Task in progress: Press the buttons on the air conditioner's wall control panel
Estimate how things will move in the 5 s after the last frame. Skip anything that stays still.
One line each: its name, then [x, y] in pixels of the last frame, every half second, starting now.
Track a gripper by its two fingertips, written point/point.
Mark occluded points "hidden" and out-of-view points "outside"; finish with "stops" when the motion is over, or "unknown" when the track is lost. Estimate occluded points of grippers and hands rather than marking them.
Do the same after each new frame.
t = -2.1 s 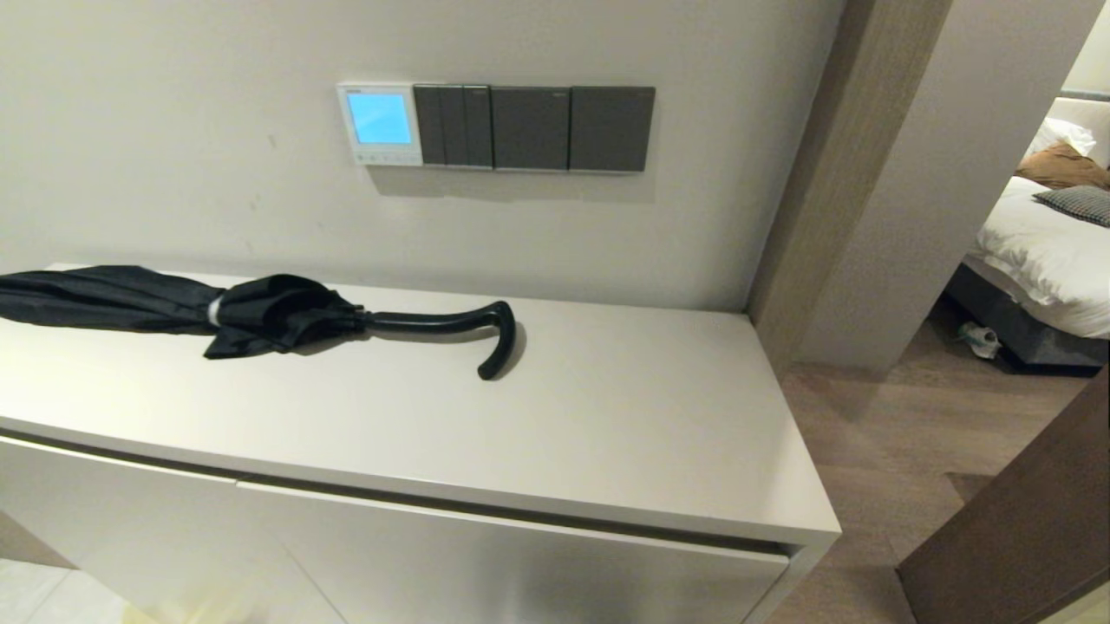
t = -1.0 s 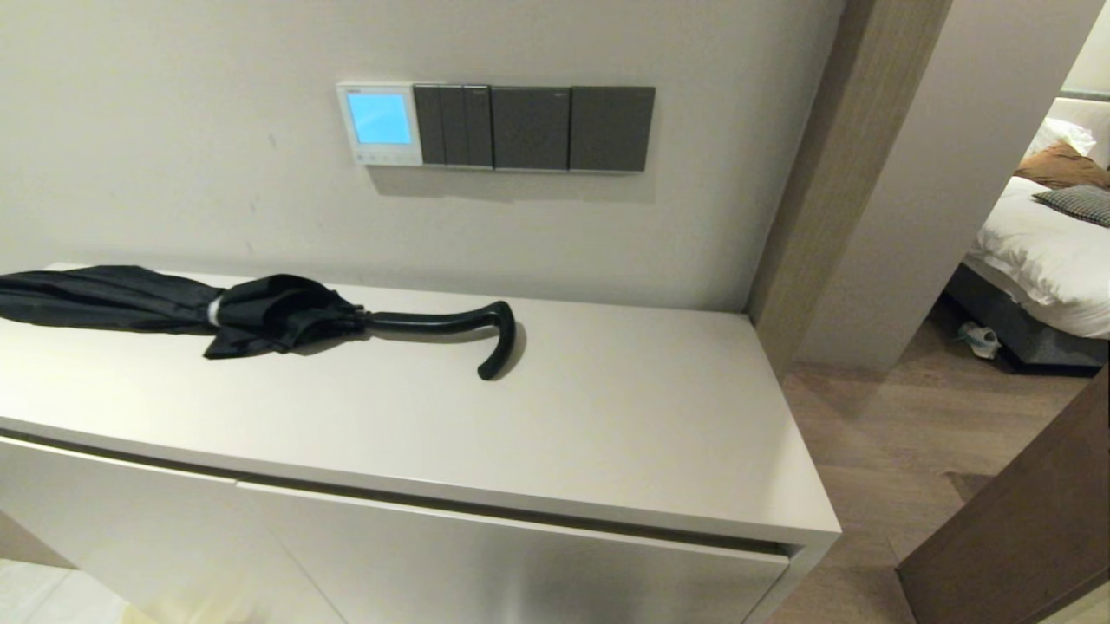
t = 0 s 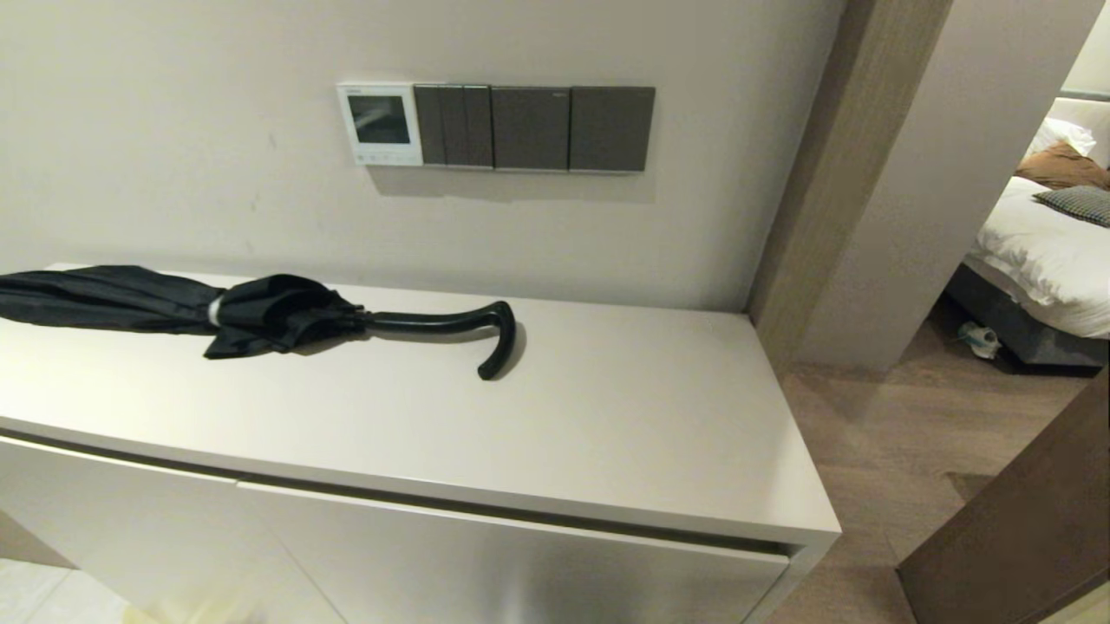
robot's left gripper: outside [58, 123]/[61, 123] [257, 116]/[259, 115] [353, 139]/[355, 139] [379, 149]/[381, 149] [402, 156]/[403, 156] [408, 153]/[410, 153] [411, 157]/[413, 157] [398, 153]/[399, 153] stops

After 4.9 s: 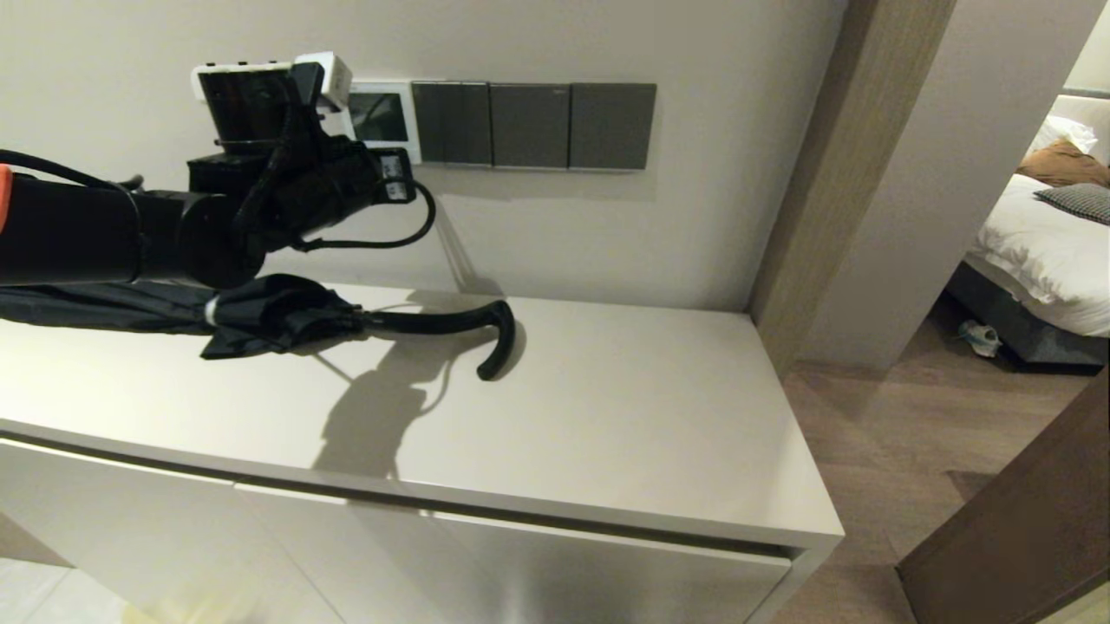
robot's left gripper: [399, 152]/[401, 152] [404, 155]/[406, 155] [399, 151]/[401, 151] [385, 139]/[386, 139] [371, 140]/[373, 140] [377, 149]/[378, 149] [377, 150]/[379, 150] [372, 149]/[373, 149] [371, 148]/[373, 148] [376, 152]/[377, 151] [378, 155]/[380, 155]

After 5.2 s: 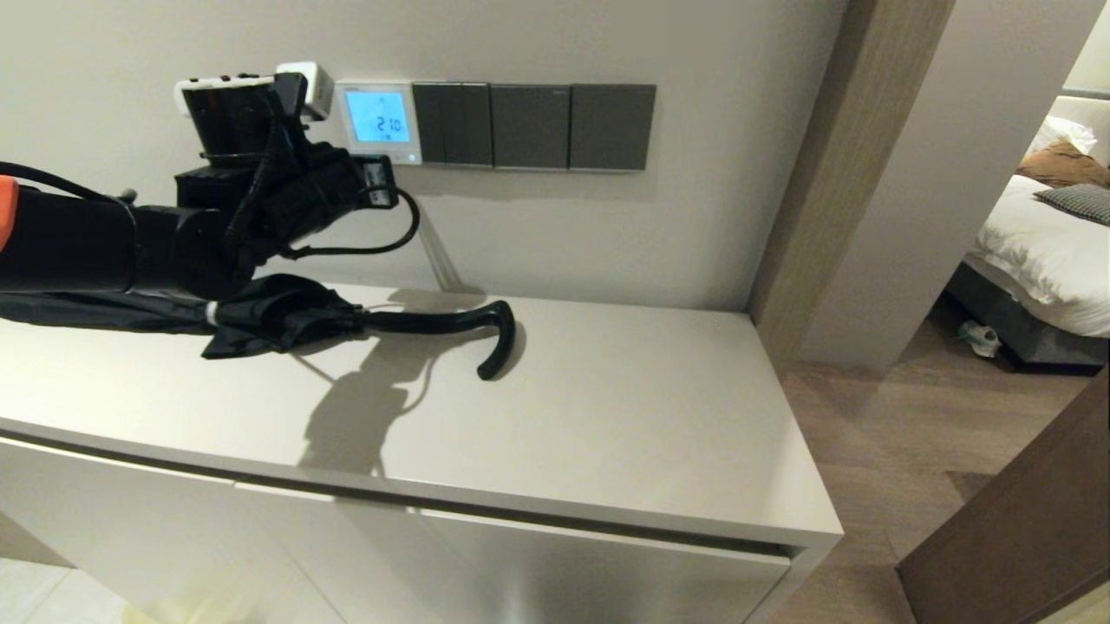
robot's left gripper: [378, 154]/[380, 154] [372, 153]/[374, 153] [340, 139]/[341, 139] [213, 118]/[215, 117] [60, 162]/[63, 162] outside/[1, 297] outside outside outside outside outside

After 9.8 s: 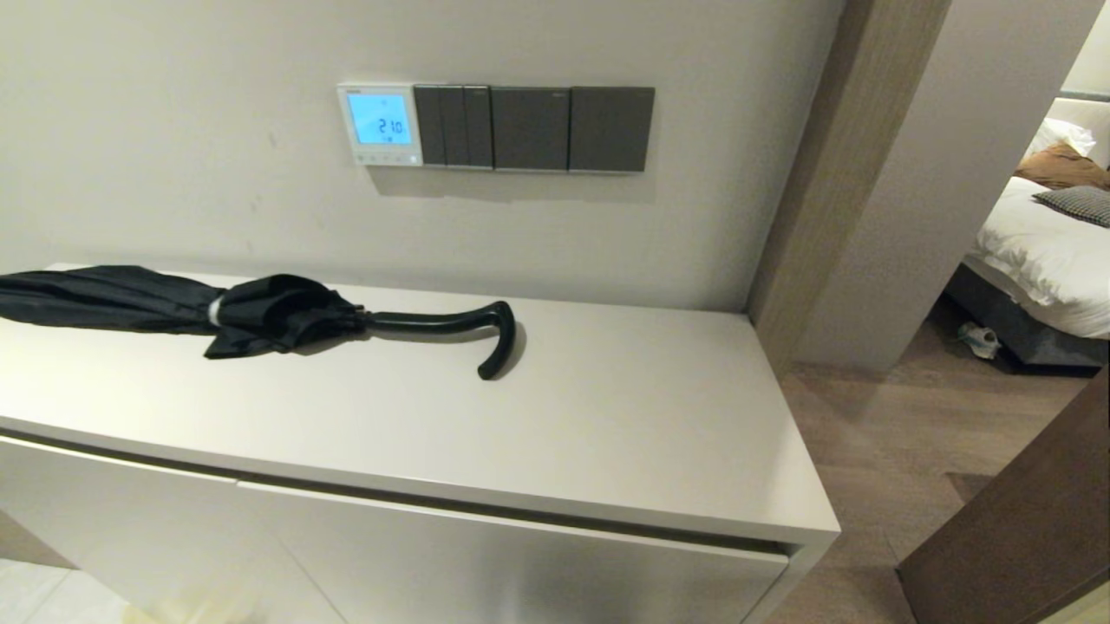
robot's left gripper: outside outside outside outside outside outside [72, 119]/[74, 119] [331, 135]/[333, 135] [404, 163]/[405, 163] [408, 166]/[410, 166] [413, 167]/[415, 167]

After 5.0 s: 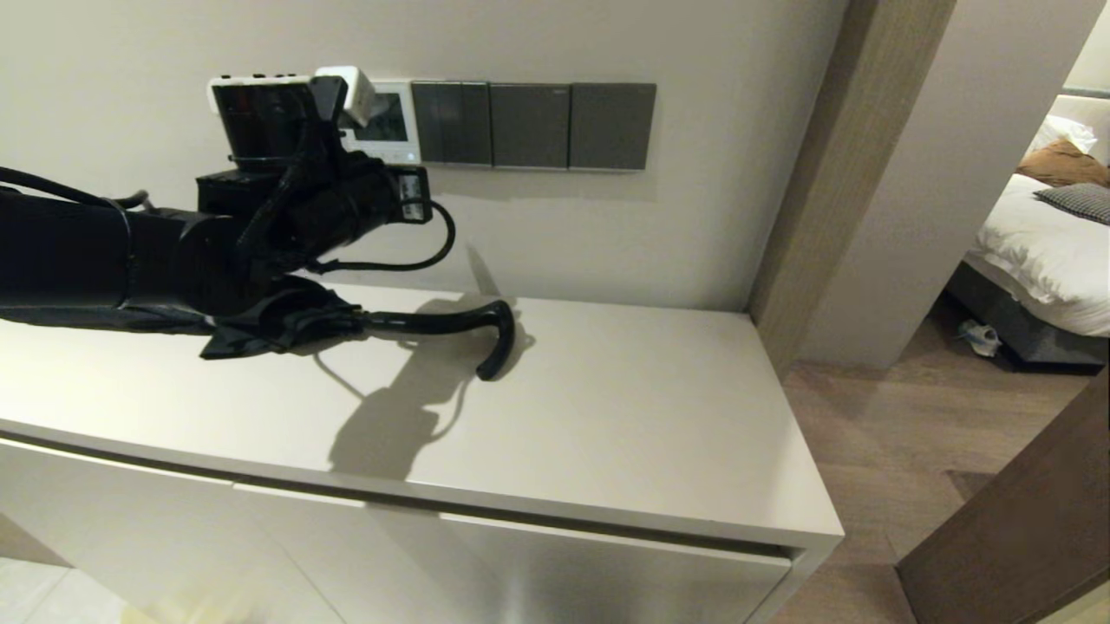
robot's left gripper: [413, 167]/[415, 167] [410, 161]/[412, 161] [407, 157]/[408, 157] [404, 156]/[406, 156] [404, 154]/[406, 154] [402, 153]/[403, 153] [397, 157]/[398, 157] [351, 143]/[352, 143] [212, 185]/[214, 185] [93, 283]/[96, 283] [17, 424]/[20, 423]

